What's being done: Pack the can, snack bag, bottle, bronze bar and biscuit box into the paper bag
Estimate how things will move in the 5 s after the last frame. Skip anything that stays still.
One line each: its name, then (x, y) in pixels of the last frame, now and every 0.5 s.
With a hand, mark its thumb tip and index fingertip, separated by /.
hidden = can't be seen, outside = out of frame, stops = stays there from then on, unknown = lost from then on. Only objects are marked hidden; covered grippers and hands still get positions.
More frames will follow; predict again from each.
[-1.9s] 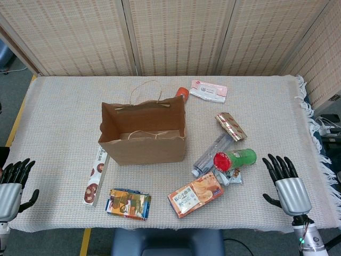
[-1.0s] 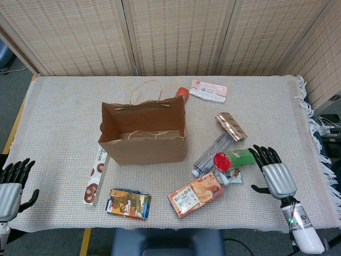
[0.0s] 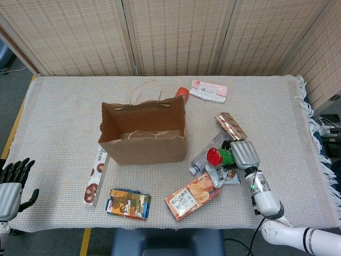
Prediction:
green can with red lid: (227, 156) (235, 132) (201, 119) (157, 117) (142, 130) (162, 139) (162, 136) (158, 137) stops
pale blue snack bag: (223, 174) (223, 174) (223, 174) (223, 174) (223, 174) (223, 174) (223, 174) (222, 174) (220, 174) (226, 160) (219, 125)
right robot hand: (223, 167)/(222, 146) (229, 145)/(229, 121) (199, 134)/(195, 106) (155, 134)/(150, 105) (137, 145)/(130, 118) (154, 136)/(149, 95) (215, 163)/(211, 125) (229, 183)/(221, 157) (225, 183)/(219, 163) (231, 169)/(229, 148) (223, 136)/(225, 110)

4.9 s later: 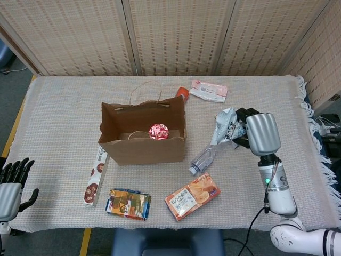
green can with red lid: (159, 137) (159, 137) (159, 137) (159, 138) (159, 138) (159, 138) (159, 138) (159, 138) (159, 138) (159, 138) (150, 140)
pale blue snack bag: (230, 127) (175, 113) (148, 108) (150, 111) (149, 111) (149, 111) (149, 111) (149, 111) (149, 111) (149, 111) (140, 110)
clear plastic bottle: (211, 153) (211, 153) (211, 153) (211, 153) (211, 153) (211, 153) (211, 153) (215, 143) (212, 115) (169, 106) (143, 118)
right robot hand: (233, 139)/(235, 113) (182, 125)/(181, 99) (157, 117)/(154, 84) (183, 120)/(183, 77) (224, 139)/(218, 101) (221, 160)/(205, 137) (208, 160)/(198, 144) (213, 153)/(203, 135) (212, 126)/(209, 104) (171, 117)/(171, 92) (147, 127)/(146, 104)

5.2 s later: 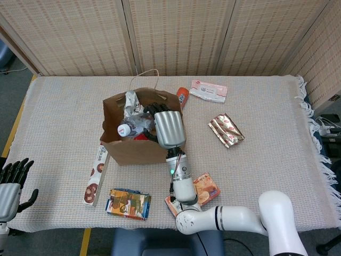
green can with red lid: (144, 141) (139, 140) (155, 139) (160, 139) stops
pale blue snack bag: (135, 109) (136, 126) (137, 133) stops
clear plastic bottle: (141, 124) (149, 126) (170, 129) (175, 130) (175, 130) (175, 130) (175, 130) (175, 130) (175, 130) (175, 130) hidden
bronze foil bar: (226, 131) (226, 131) (226, 131) (226, 131) (226, 130) (224, 129) (216, 126) (206, 102) (197, 86) (156, 101) (153, 122)
right robot hand: (144, 131)/(144, 110) (153, 128)/(155, 92) (209, 124)/(217, 88) (230, 135)/(240, 104) (228, 142)/(238, 115) (223, 142)/(233, 117) (217, 135)/(222, 121) (209, 113)/(215, 98) (202, 99)/(209, 78) (164, 113)/(165, 92) (158, 133)/(157, 100)

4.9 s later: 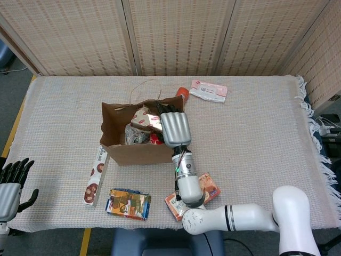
bronze foil bar: (149, 121) (168, 126) (172, 126) (172, 126) (172, 126) (172, 126) (172, 126) (172, 126) (172, 126) (172, 126) hidden
orange and blue biscuit box: (192, 196) (192, 196) (192, 196) (192, 196) (191, 197) (191, 197) (192, 199) (191, 201) (185, 193) (175, 167) (156, 135)
right robot hand: (157, 134)/(157, 103) (169, 134)/(169, 91) (208, 147)/(205, 105) (206, 183)/(190, 149) (200, 198)/(181, 169) (199, 203)/(177, 173) (200, 209)/(176, 179) (198, 213)/(175, 185) (191, 205)/(174, 180) (180, 182)/(168, 149) (161, 152)/(152, 115)

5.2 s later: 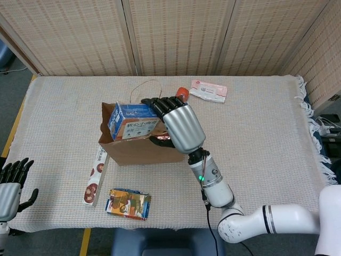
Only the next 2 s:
orange and blue biscuit box: (146, 121) (151, 117) (147, 123) (142, 129) (142, 129)
right robot hand: (150, 138)/(142, 101) (150, 134)/(142, 100) (155, 132)/(147, 90) (195, 146)/(192, 105) (269, 186)/(273, 151)

